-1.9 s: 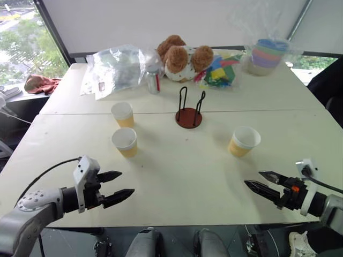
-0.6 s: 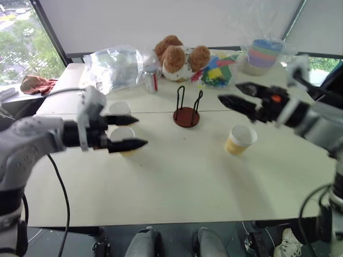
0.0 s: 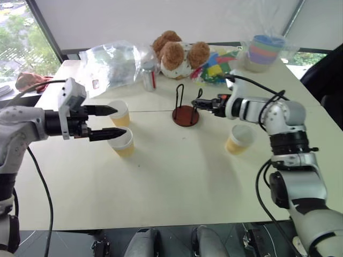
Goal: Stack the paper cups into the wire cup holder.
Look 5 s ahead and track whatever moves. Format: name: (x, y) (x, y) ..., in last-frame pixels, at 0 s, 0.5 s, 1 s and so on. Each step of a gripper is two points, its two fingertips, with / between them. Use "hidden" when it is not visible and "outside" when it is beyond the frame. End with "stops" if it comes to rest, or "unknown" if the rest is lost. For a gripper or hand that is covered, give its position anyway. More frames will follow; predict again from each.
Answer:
wire cup holder with brown base: (188, 108) (184, 107) (183, 110) (184, 119) (184, 128) (185, 133) stops
yellow and white paper cup: (241, 140) (241, 140) (241, 140) (241, 140) (241, 140) (241, 140) (241, 140) (239, 133) (211, 111) (192, 102) (180, 129)
left gripper: (118, 111)/(127, 131) (120, 110)/(130, 130) (116, 105)/(126, 126) (122, 106)/(130, 126) (128, 106)/(135, 126) (137, 110)/(142, 130) (149, 124)/(152, 147) (147, 126)/(150, 150) (136, 120)/(141, 143) (131, 121)/(137, 144) (132, 119)/(138, 142)
right gripper: (196, 99)/(191, 103) (191, 95)/(189, 97) (193, 97)/(191, 100) (199, 113)/(192, 118) (205, 128)/(194, 136) (220, 140)/(209, 151) (236, 136)/(230, 151) (241, 132)/(236, 141) (216, 113)/(211, 121) (196, 103)/(193, 114) (188, 116)/(195, 128)

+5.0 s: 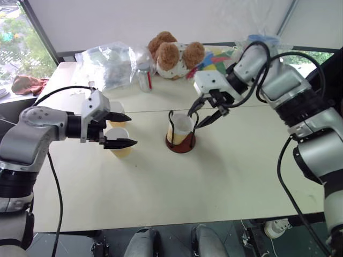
yellow and white paper cup: (121, 142) (121, 142) (121, 142) (121, 142) (122, 141) (157, 120) (192, 99) (191, 110) (189, 124) (188, 127) (188, 127)
left gripper: (132, 119)/(138, 142) (115, 110)/(121, 135) (113, 123)/(111, 149) (125, 135)/(121, 160) (122, 145)/(124, 150) (157, 123)/(158, 130) (191, 102)/(192, 110) (192, 109)/(190, 120) (198, 78)/(190, 103) (172, 83)/(167, 108) (138, 99)/(138, 119)
right gripper: (188, 116)/(195, 128) (213, 91)/(218, 115) (213, 106)/(206, 121) (206, 138)/(198, 154) (201, 158)/(195, 178) (230, 148)/(220, 166) (259, 138)/(245, 154) (258, 138)/(243, 153) (247, 134)/(233, 150) (235, 131)/(222, 147) (225, 130)/(212, 145)

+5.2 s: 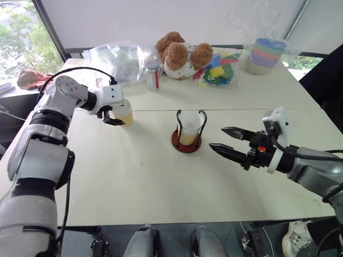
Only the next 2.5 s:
yellow and white paper cup: (122, 112) (148, 103) (181, 92) (191, 97) (189, 112) (189, 124)
left gripper: (124, 105)/(126, 124) (149, 100)/(151, 114) (179, 91)/(182, 102) (189, 97)/(191, 108) (193, 97)/(191, 112) (202, 87)/(193, 109)
right gripper: (221, 129)/(208, 144) (235, 131)/(222, 146) (251, 133)/(237, 148) (256, 135)/(241, 150) stops

